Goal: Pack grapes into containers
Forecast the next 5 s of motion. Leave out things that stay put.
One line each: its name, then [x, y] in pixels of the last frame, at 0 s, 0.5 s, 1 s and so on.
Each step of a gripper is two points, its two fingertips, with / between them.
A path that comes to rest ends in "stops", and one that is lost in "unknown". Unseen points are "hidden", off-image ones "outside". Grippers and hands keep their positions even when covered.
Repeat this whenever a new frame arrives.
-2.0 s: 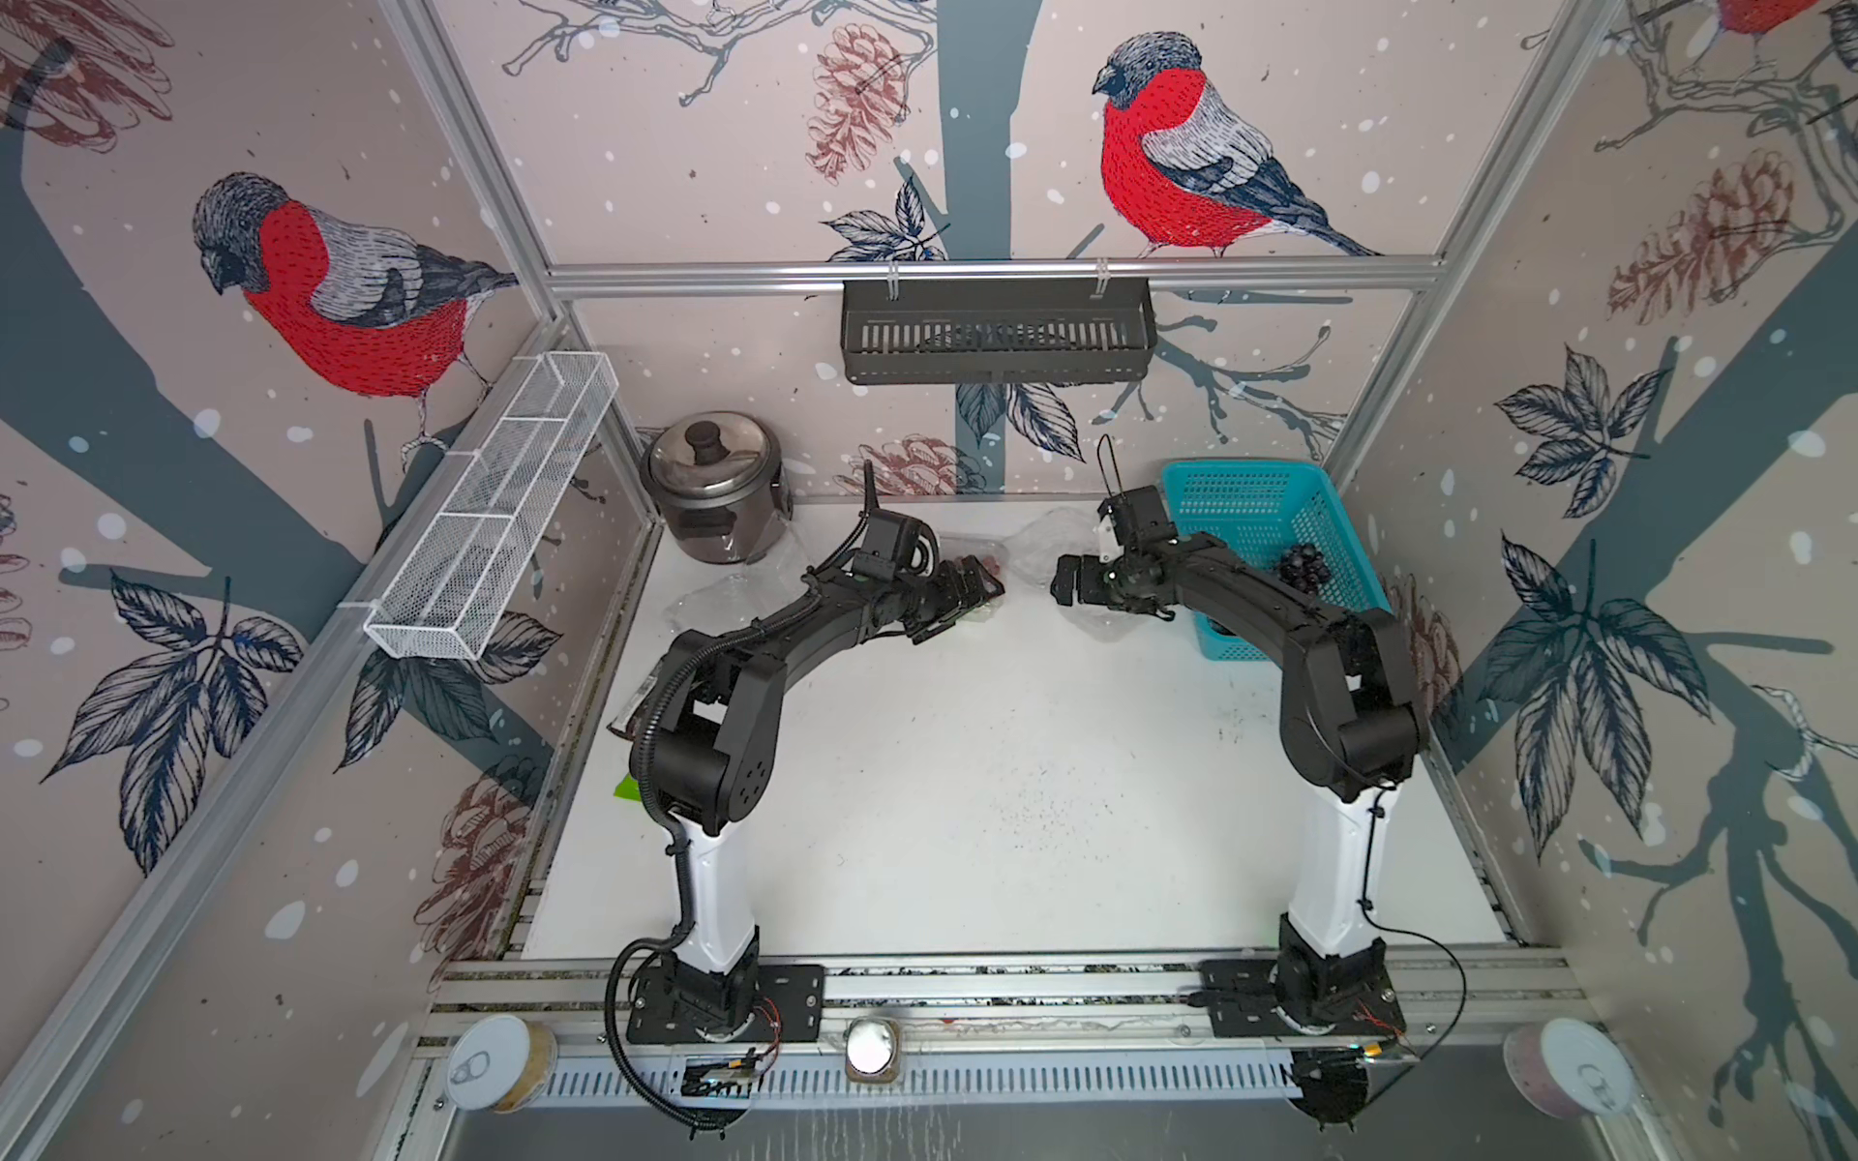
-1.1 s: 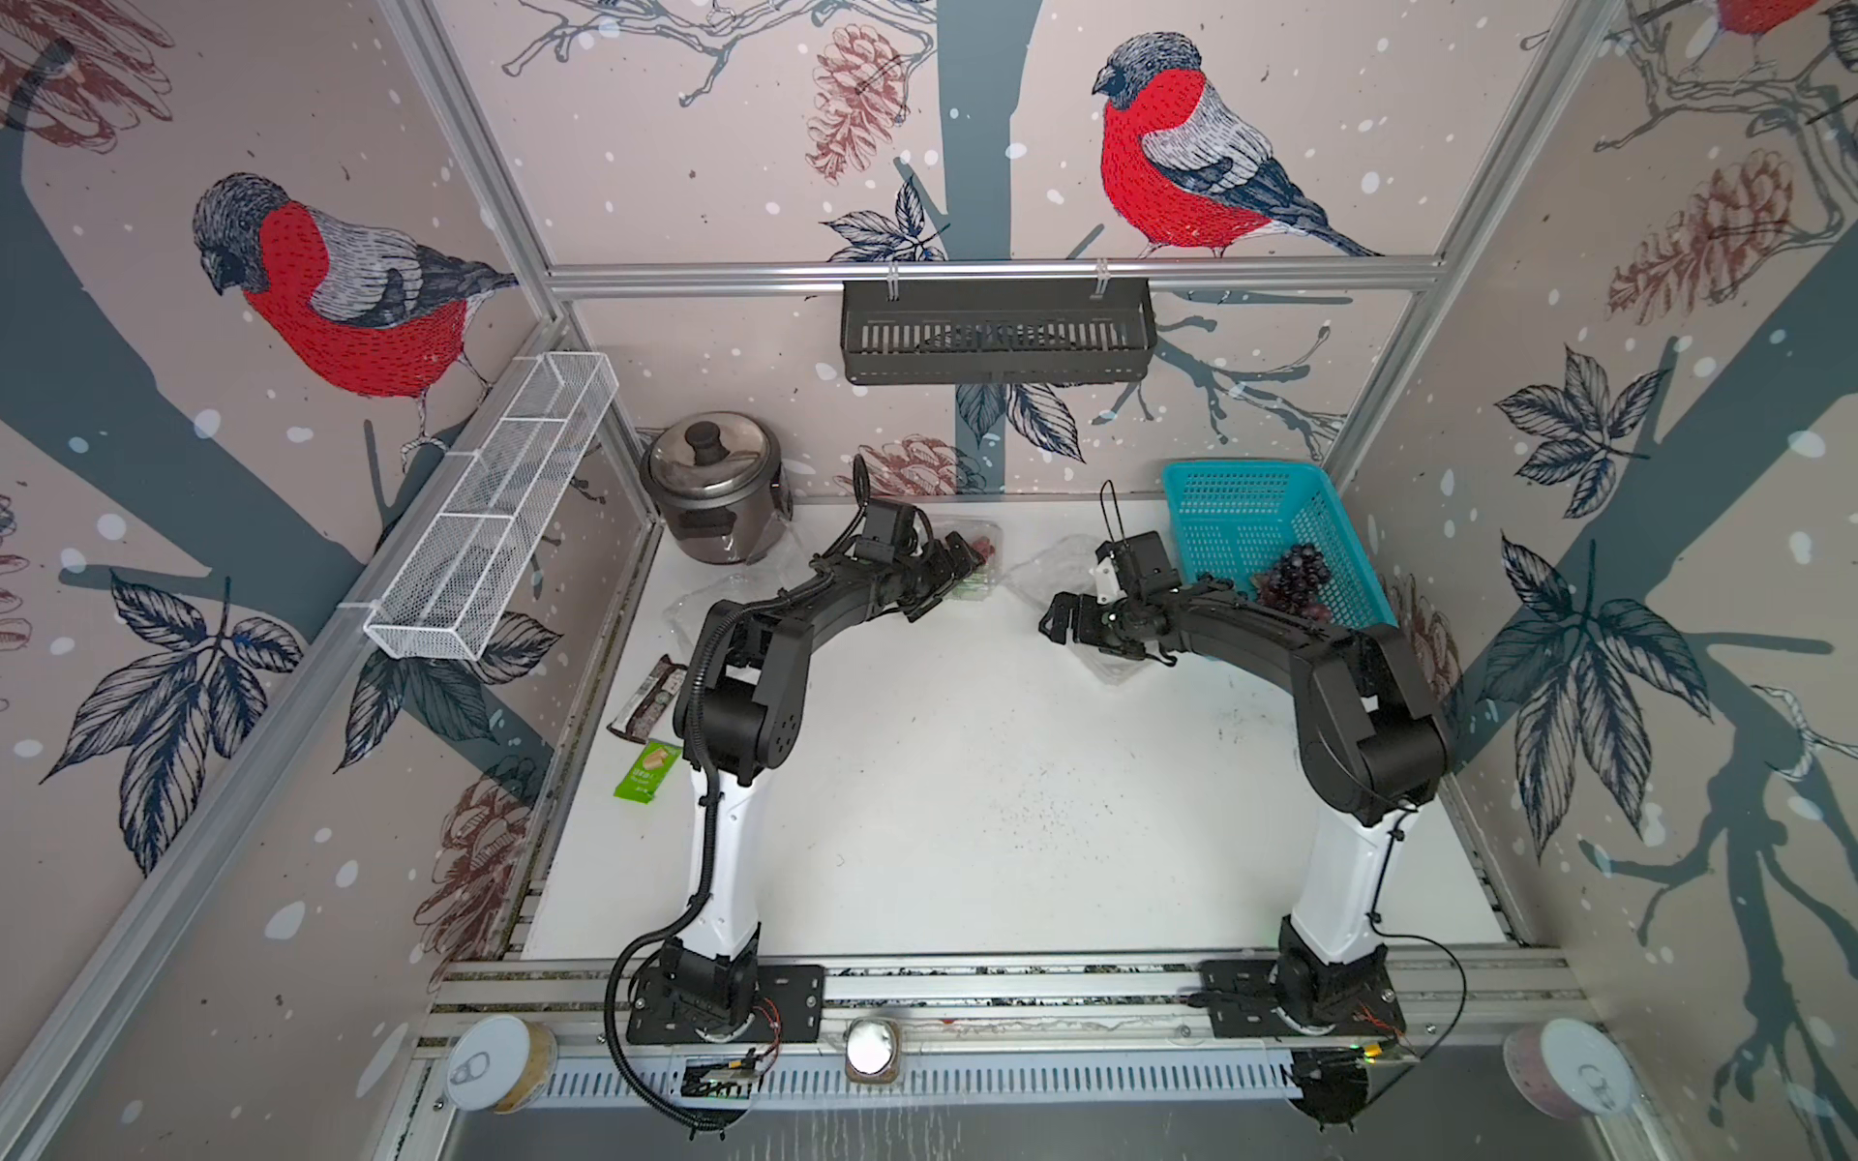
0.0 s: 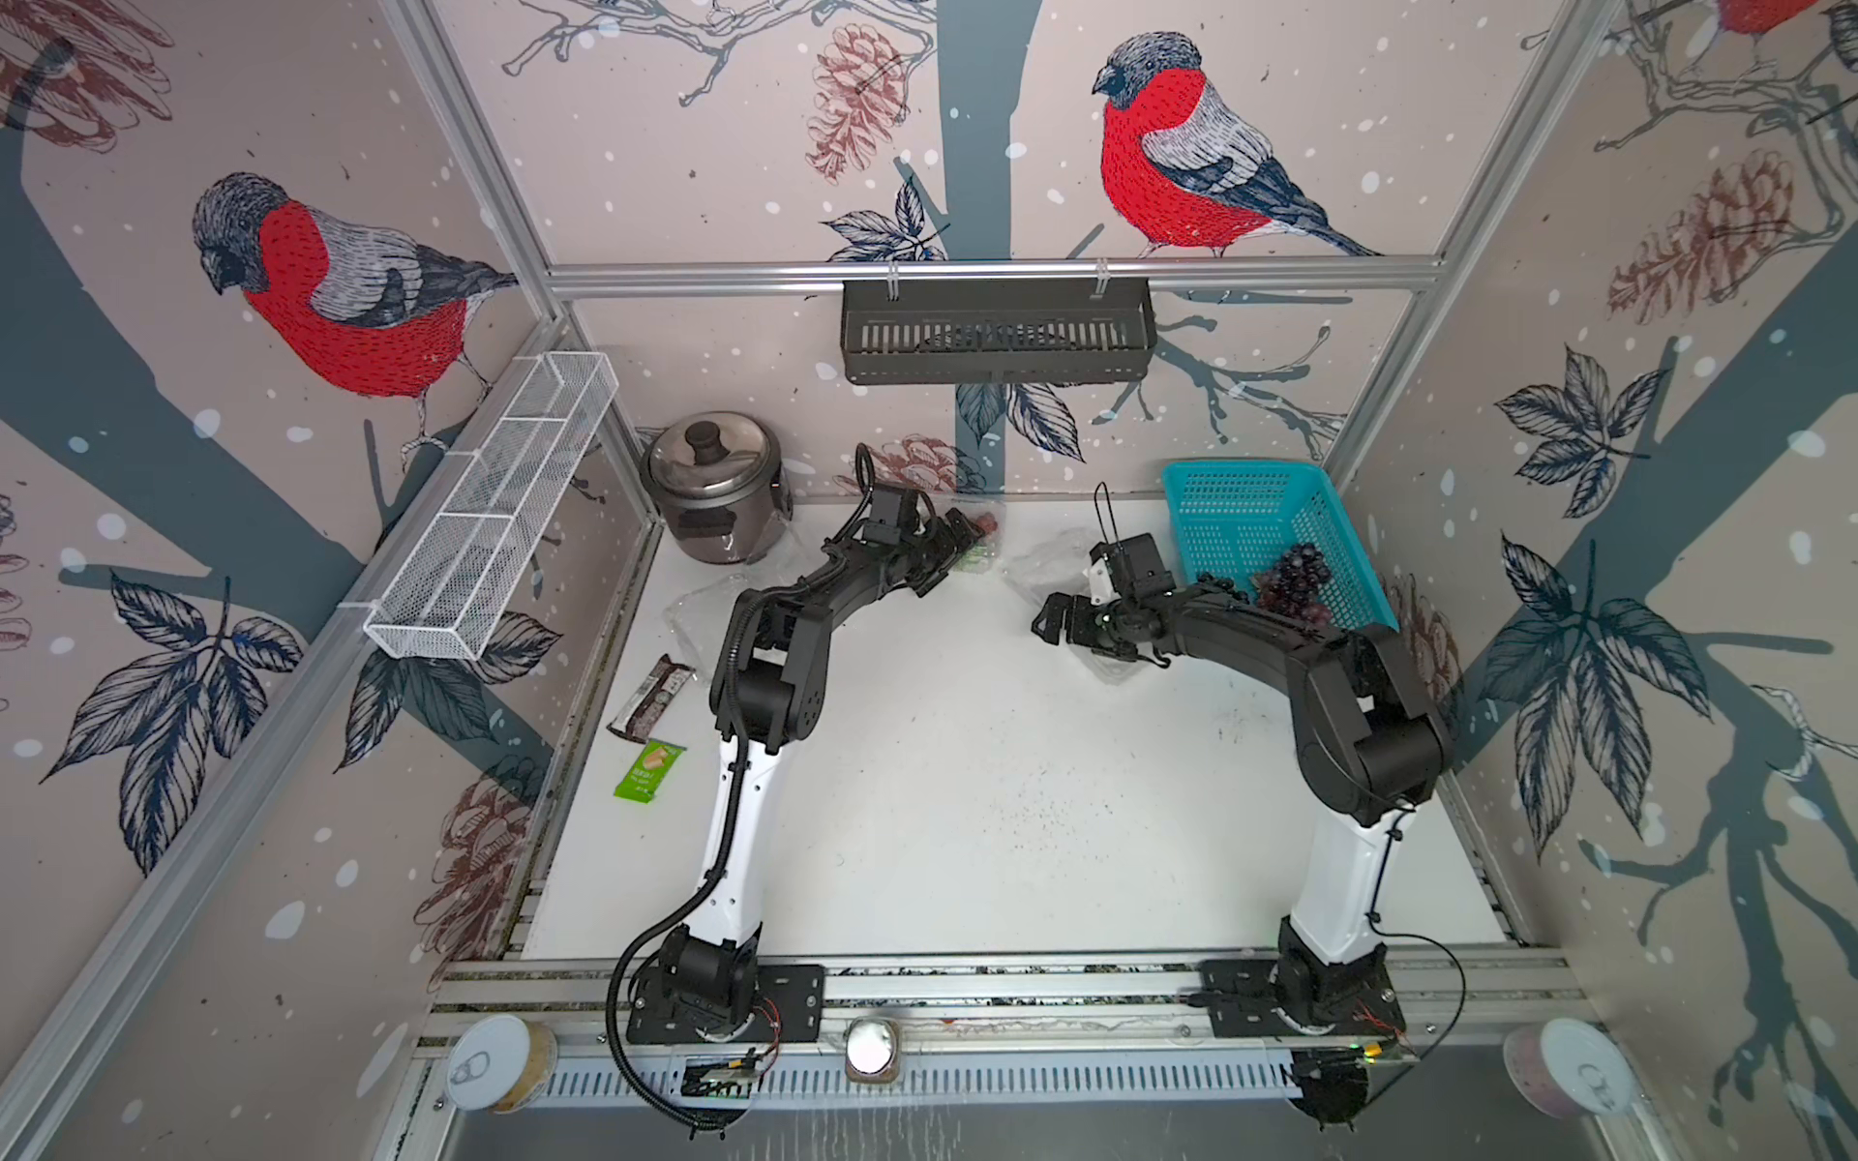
clear hinged clamshell container: [1080, 610] [1080, 610] [1080, 610] [1080, 610] [1077, 635] [1075, 657] [1077, 662] [1073, 671] [1069, 680] [1072, 676] [1068, 652]
robot's left gripper: [949, 570]/[985, 533] [955, 575]/[989, 538] [968, 572]/[1001, 535] [969, 572]/[1003, 534] [959, 611]/[993, 571] [959, 648]/[992, 607] [976, 663]/[1013, 625] [981, 683]/[1018, 646] [992, 680]/[1026, 642] [1003, 657]/[1037, 619] [1024, 631]/[1055, 597]
robot's right gripper: [1034, 628]/[1088, 641] [1033, 630]/[1086, 644] [1032, 630]/[1086, 645] [1032, 628]/[1085, 643] [999, 656]/[1053, 666] [1016, 624]/[1070, 637] [1100, 632]/[1158, 642] [1119, 692]/[1146, 695] [1115, 721]/[1133, 722] [1115, 710]/[1128, 711] [1107, 685]/[1118, 685]

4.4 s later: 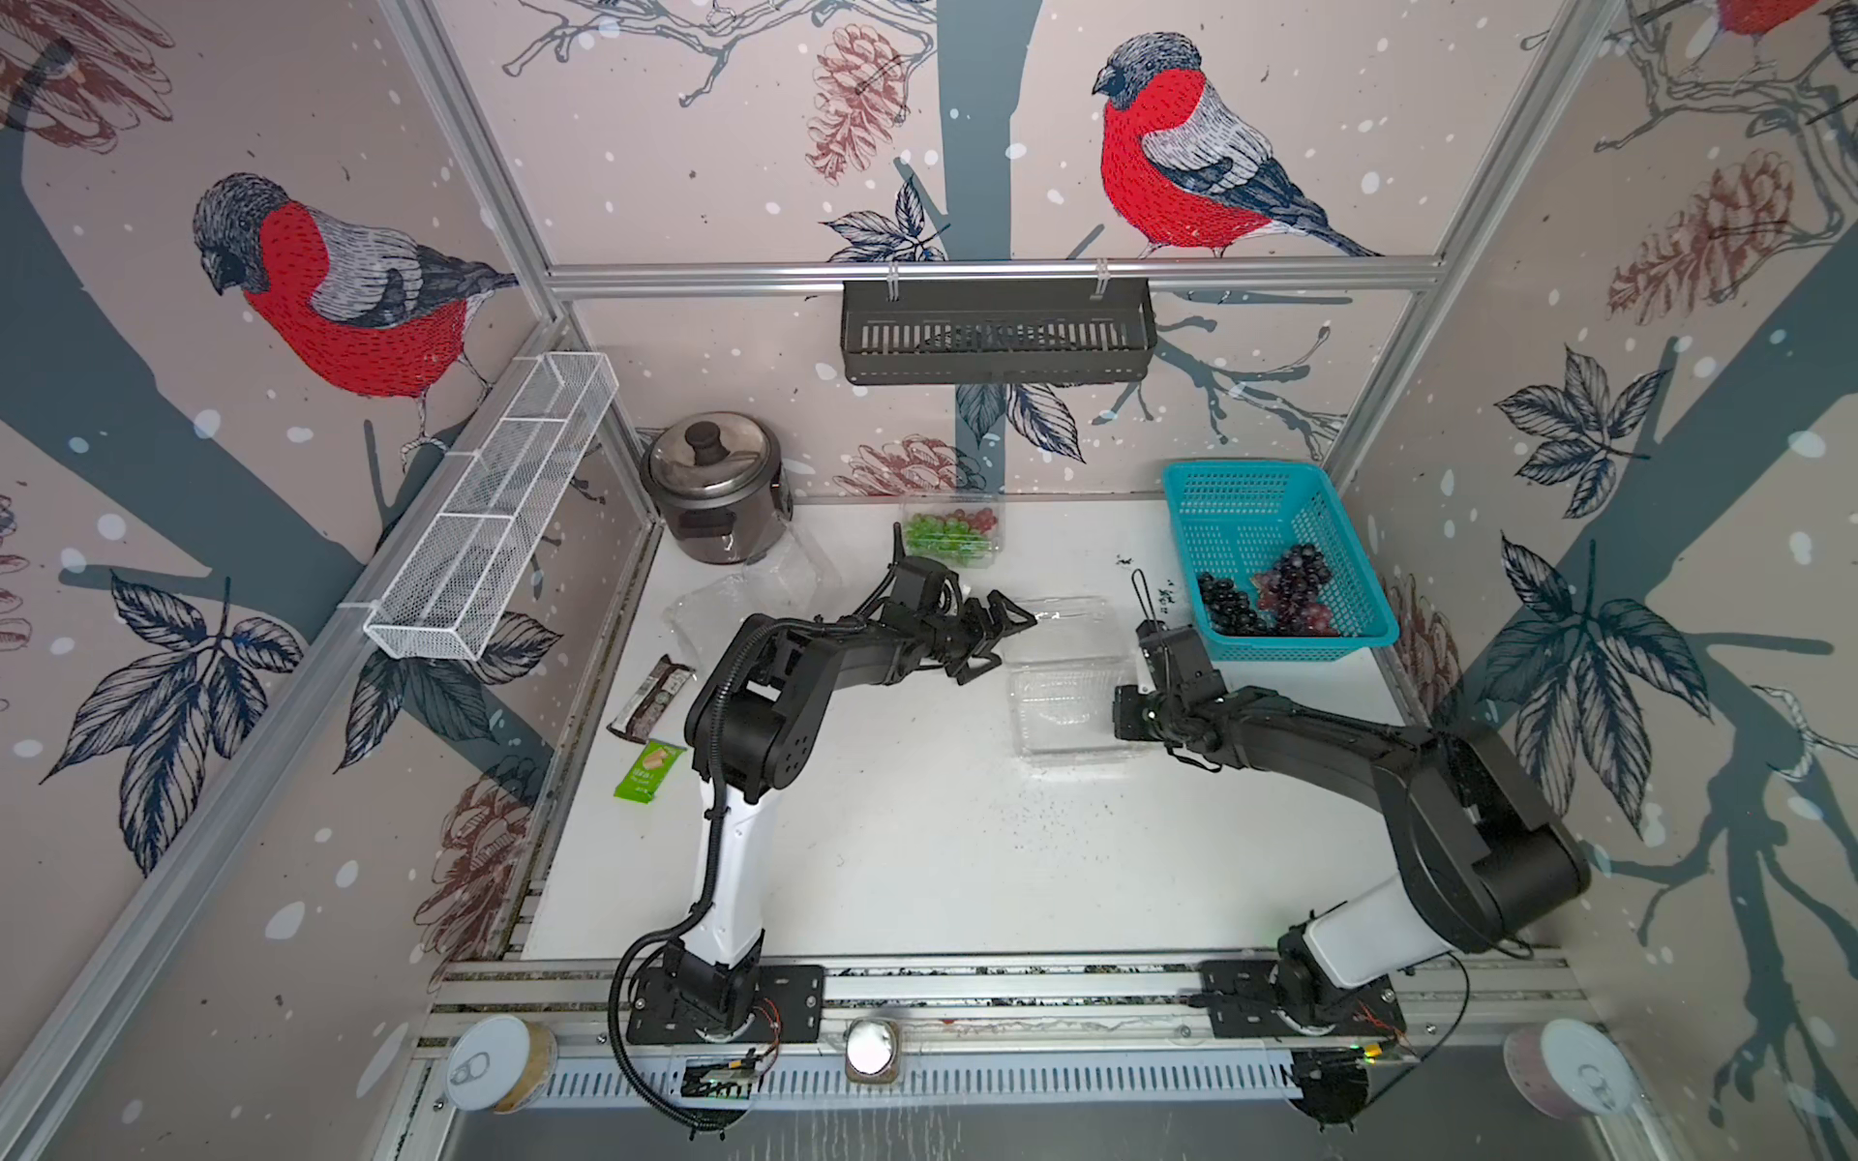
clear hinged clamshell container: [1071, 679] [1074, 662] [1042, 615] [1007, 604] [999, 616] [997, 623] [999, 621] [993, 601] stops
robot's left gripper: [1002, 659]/[1035, 622] [1021, 638]/[1052, 604] [999, 595]/[1030, 562] [957, 566]/[987, 531] [943, 566]/[974, 531] [938, 578]/[970, 542] [939, 577]/[970, 542] [946, 544]/[976, 509] [936, 547]/[969, 513] [919, 561]/[958, 527] [951, 540]/[996, 514]
robot's right gripper: [1114, 710]/[1128, 711] [1110, 692]/[1122, 692] [1084, 652]/[1094, 652] [1040, 612]/[1050, 612] [1032, 603]/[1053, 604] [1045, 626]/[1069, 627] [1047, 639]/[1057, 639] [1043, 617]/[1051, 617] [1047, 605]/[1055, 607] [1041, 595]/[1067, 599] [1061, 553]/[1119, 566]

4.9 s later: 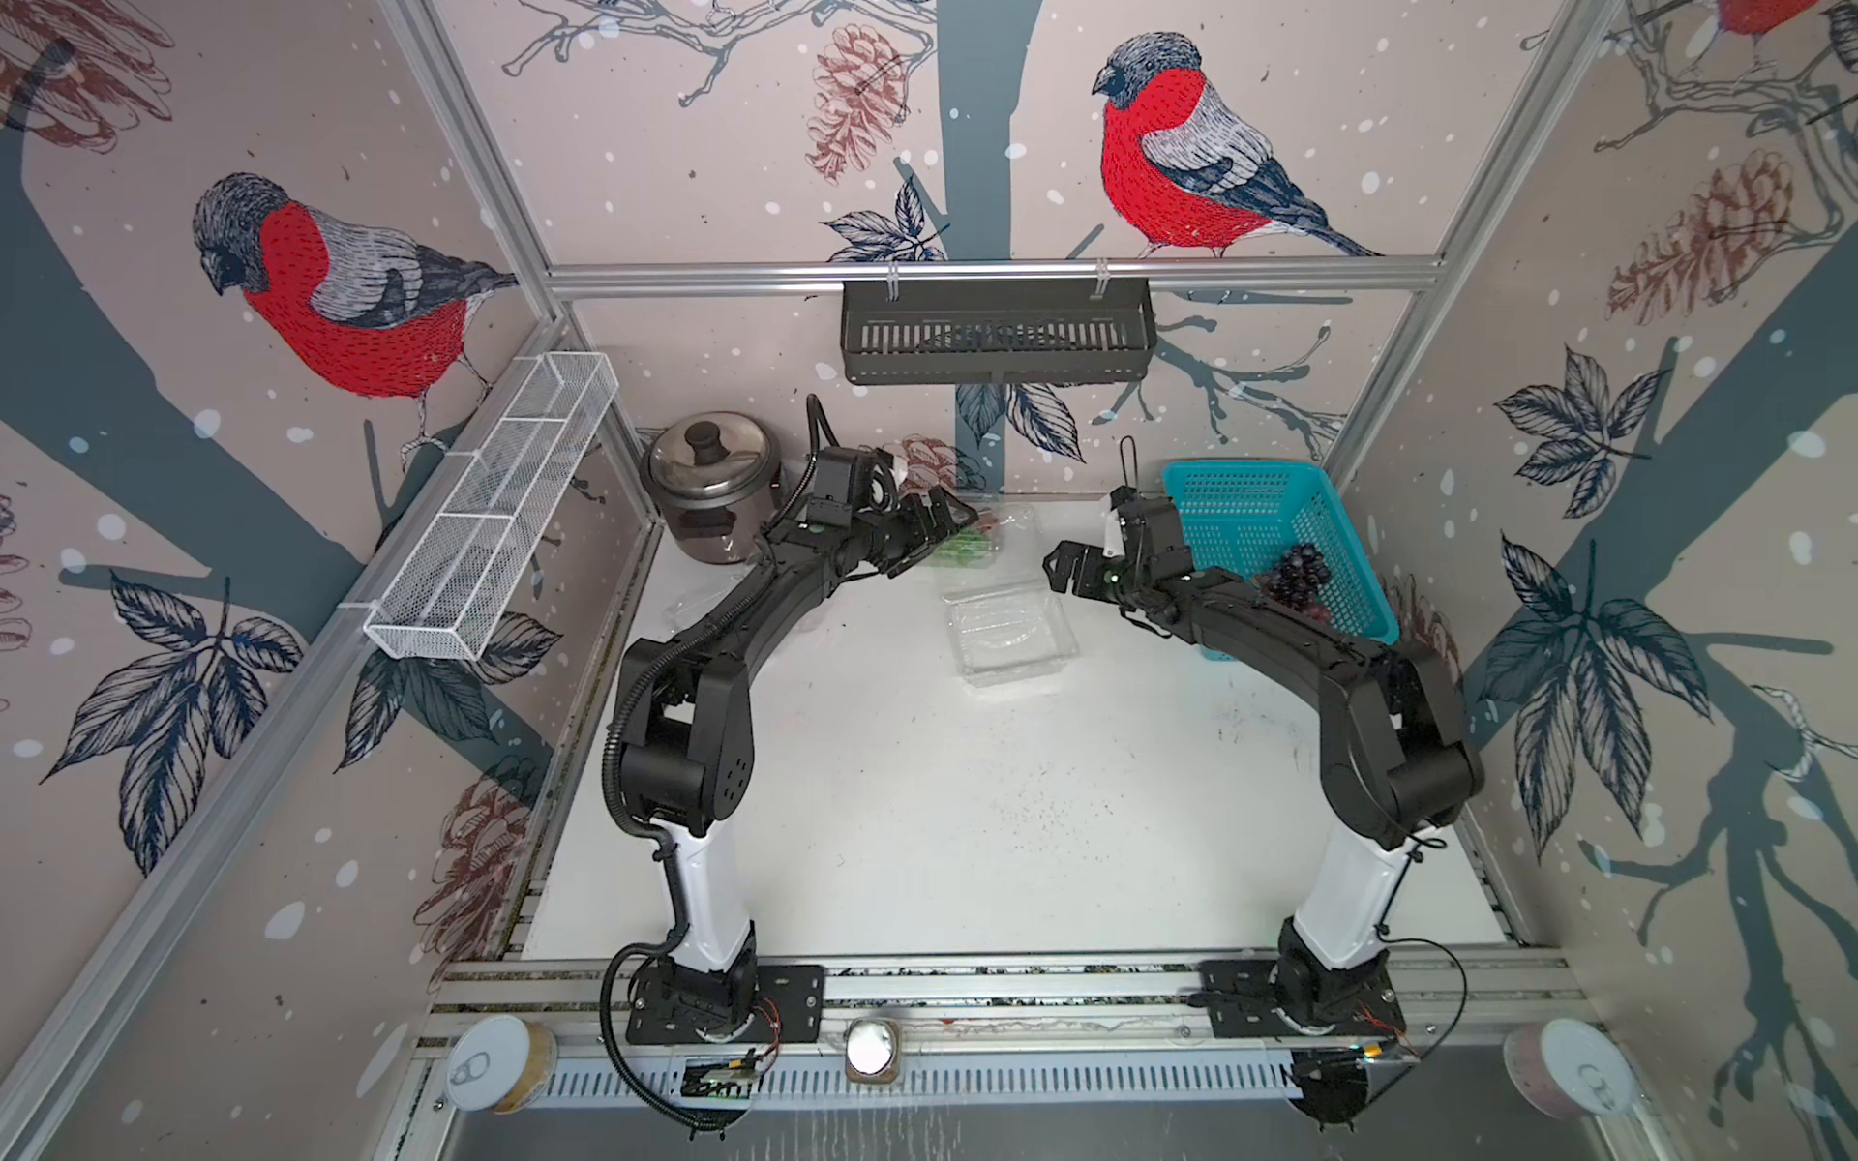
black grape bunch: [1228, 607] [1228, 607] [1228, 607] [1228, 607] [1228, 607] [1228, 607] [1230, 607] [1233, 605] [1244, 600] [1254, 583] [1243, 547]
dark purple grape bunch: [1295, 578] hidden [1295, 578] [1292, 578] [1257, 554] stops
robot's left gripper: [934, 546]/[977, 516] [1042, 528]/[1092, 516] [1131, 544]/[1191, 555] [1119, 532]/[1182, 560] [1089, 520]/[1154, 549] [1092, 527]/[1156, 556] [1097, 531]/[1161, 558] [1104, 537]/[1167, 563] [1103, 539]/[1167, 564] [1090, 541]/[1155, 562] [1037, 536]/[1098, 536]
robot's right gripper: [1046, 562]/[1102, 573] [1189, 528]/[1250, 556] [1288, 552]/[1347, 588] [1262, 556]/[1308, 581] [1248, 515]/[1289, 536] [1244, 543]/[1285, 564] [1217, 578]/[1257, 591] [1209, 613]/[1251, 621] [1225, 602]/[1245, 611] [1238, 582]/[1253, 592] [1244, 530]/[1260, 539]

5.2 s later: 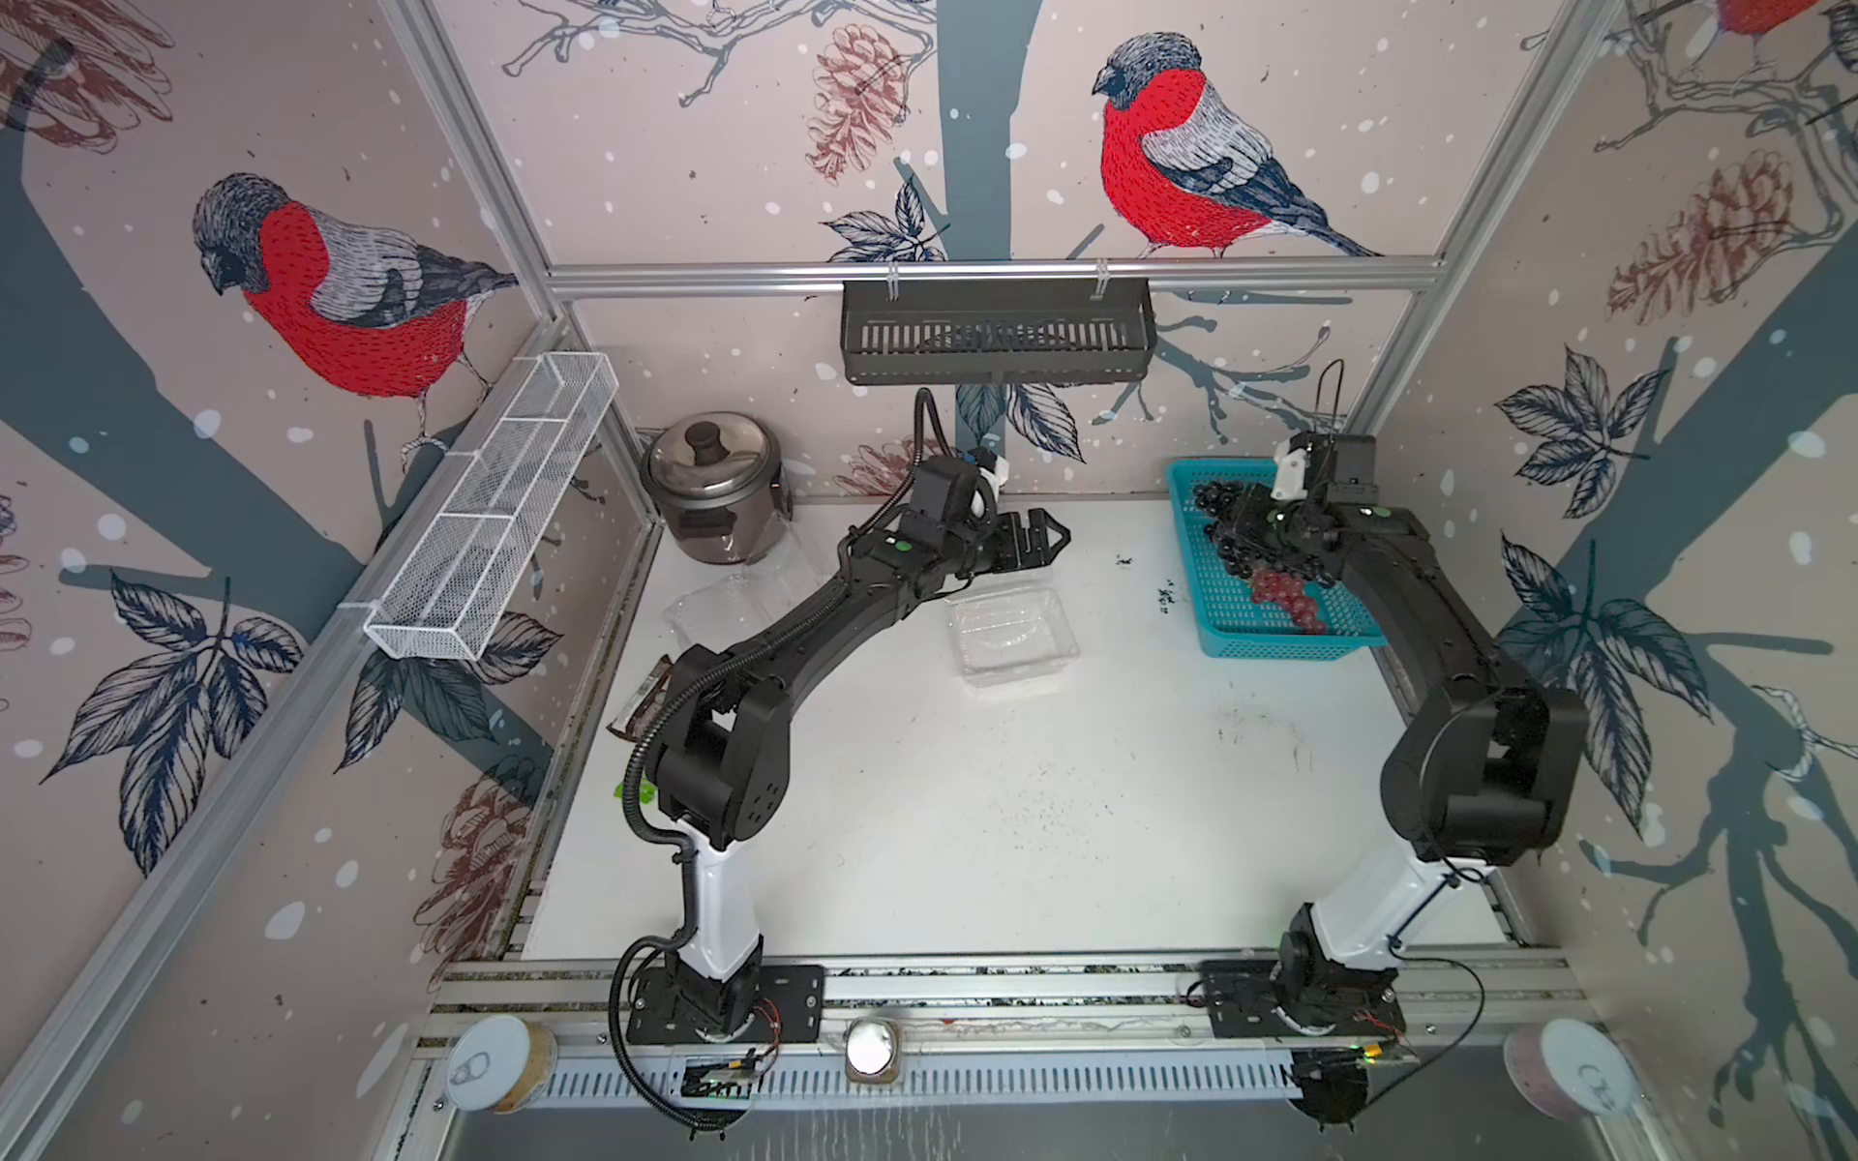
black grape bunch: [1228, 525] [1123, 552] [1031, 607] [1025, 614] [1025, 624] stops
robot's left gripper: [1014, 546]/[1068, 536] [951, 601]/[993, 576] [941, 619]/[979, 590] [942, 625]/[979, 595] [942, 628]/[979, 597] [941, 632]/[979, 602] [941, 635]/[979, 605] [955, 606]/[995, 578] [1074, 578]/[1124, 567] [1118, 600]/[1166, 589] [1107, 606]/[1153, 592]
robot's right gripper: [1220, 514]/[1237, 522] [1078, 556]/[1095, 558] [1022, 606]/[1039, 605] [1016, 617]/[1035, 616] [1021, 630]/[1046, 627] [1025, 618]/[1059, 614] [1018, 616]/[1065, 611] [1053, 587]/[1114, 589] [1229, 537]/[1292, 567] [1264, 568]/[1333, 583] [1222, 596]/[1288, 605]

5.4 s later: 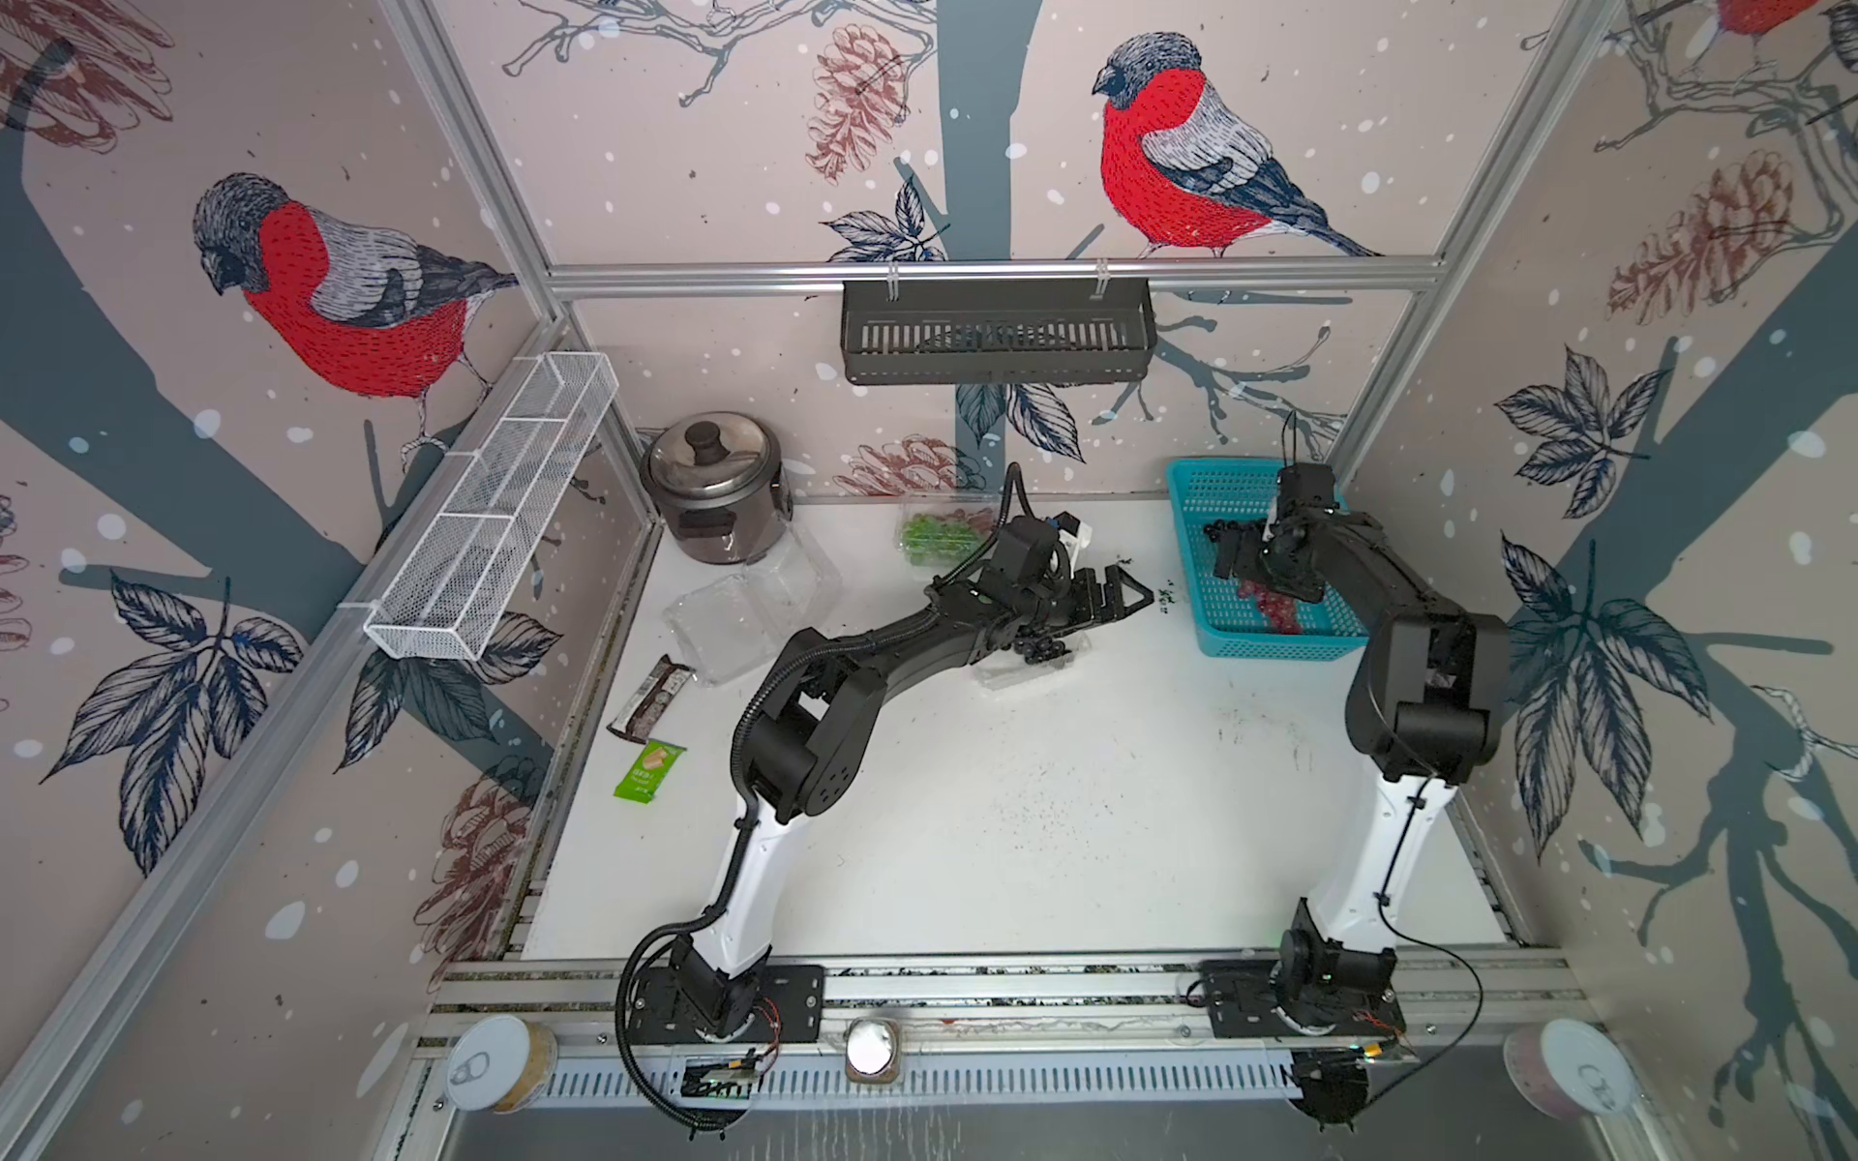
red grape bunch: [1272, 598] [1269, 598] [1254, 592] [1240, 589] [1237, 583] [1233, 568] [1211, 547] [1170, 528] [1059, 583] [997, 632] [990, 641]
robot's left gripper: [1106, 612]/[1152, 597] [1109, 612]/[1155, 596] [1109, 616]/[1154, 600] [1108, 616]/[1154, 600] [1108, 617]/[1154, 601] [1108, 612]/[1154, 596] [1085, 600]/[1130, 584] [1036, 592]/[1078, 572] [970, 615]/[1008, 587] [942, 625]/[979, 594] [941, 625]/[977, 594]
robot's right gripper: [1222, 569]/[1287, 587] [1236, 582]/[1299, 603] [1231, 593]/[1266, 605] [1233, 585]/[1250, 592] [1235, 578]/[1248, 584] [1238, 556]/[1250, 561] [1232, 531]/[1244, 536] [1173, 515]/[1185, 518] [1041, 582]/[1052, 581] [991, 626]/[1002, 624] [991, 652]/[1005, 649]

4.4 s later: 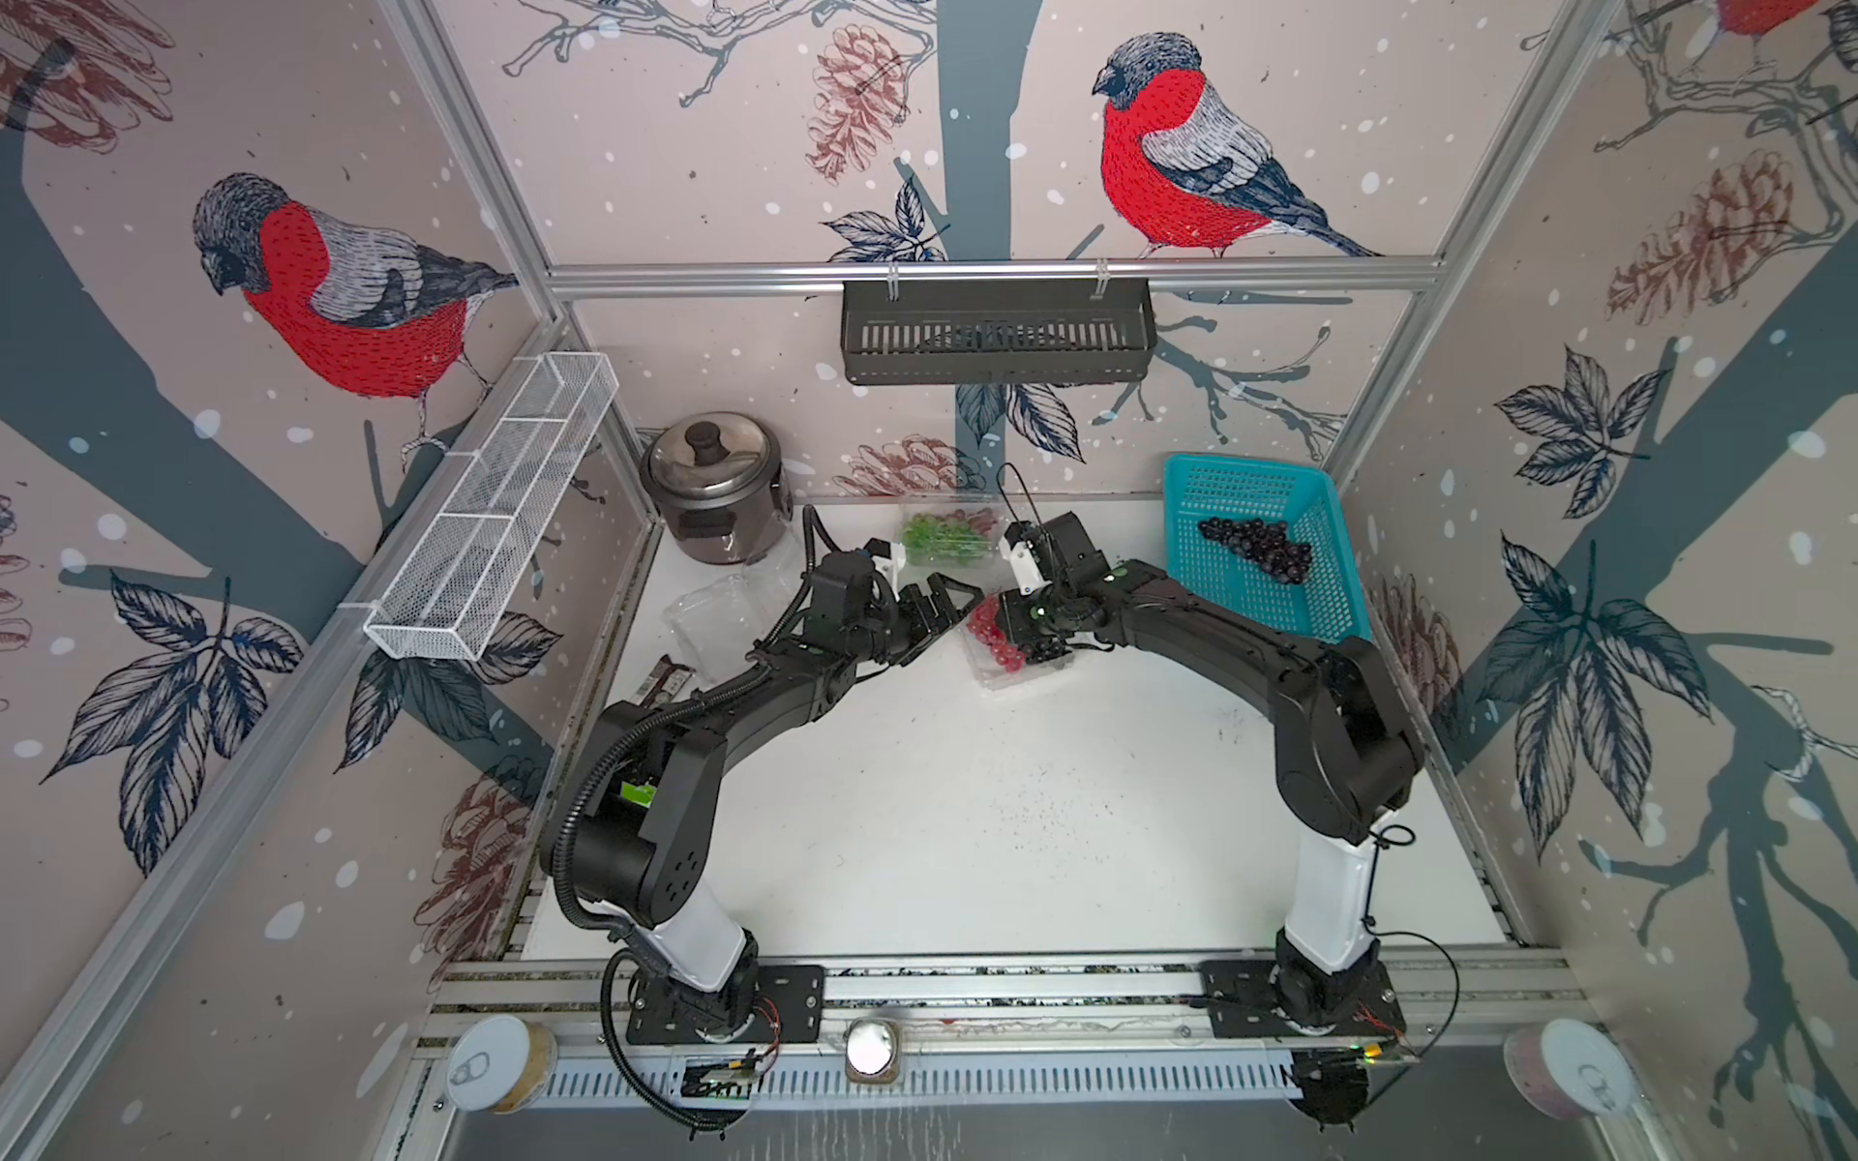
robot's left gripper: [944, 625]/[981, 594] [940, 626]/[976, 595] [938, 625]/[974, 594] [937, 625]/[973, 593] [934, 622]/[969, 590] [938, 602]/[974, 571] [927, 581]/[969, 554] [942, 579]/[983, 553] [967, 570]/[1005, 548] stops
robot's right gripper: [996, 621]/[1007, 619] [992, 647]/[1004, 645] [991, 644]/[1017, 639] [993, 625]/[1034, 619] [996, 643]/[1040, 636] [997, 620]/[1056, 613] [1042, 643]/[1099, 653] [1037, 653]/[1086, 670] [1034, 648]/[1079, 667] [1033, 643]/[1078, 663] [1014, 650]/[1058, 668]

